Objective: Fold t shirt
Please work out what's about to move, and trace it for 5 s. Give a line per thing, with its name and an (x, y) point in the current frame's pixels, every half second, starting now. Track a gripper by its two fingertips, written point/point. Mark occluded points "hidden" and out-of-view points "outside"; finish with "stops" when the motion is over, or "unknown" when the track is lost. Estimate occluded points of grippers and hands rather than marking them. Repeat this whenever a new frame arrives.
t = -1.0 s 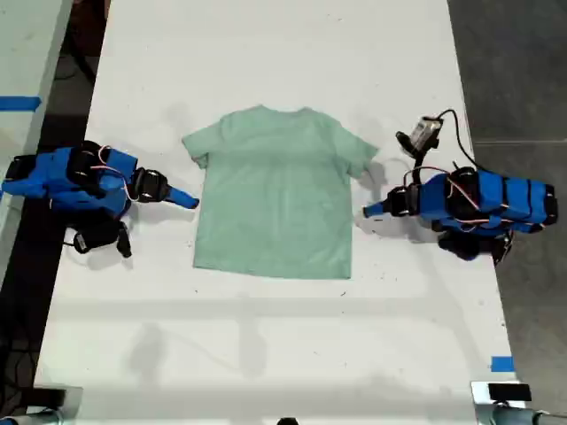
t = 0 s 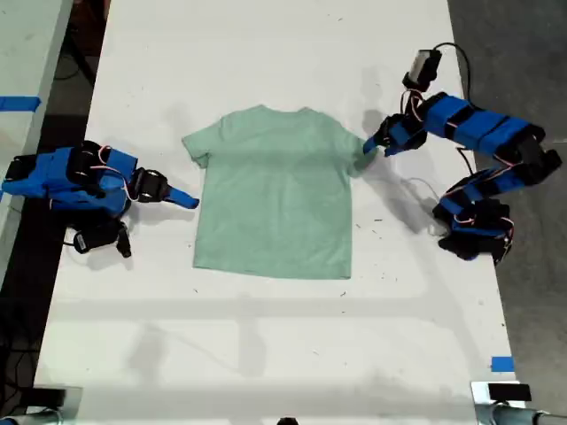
robot's right gripper: (383, 147)/(396, 152) (375, 149)/(378, 150) (313, 140)/(314, 140) (335, 137)/(337, 137) (371, 196)/(372, 196) stops

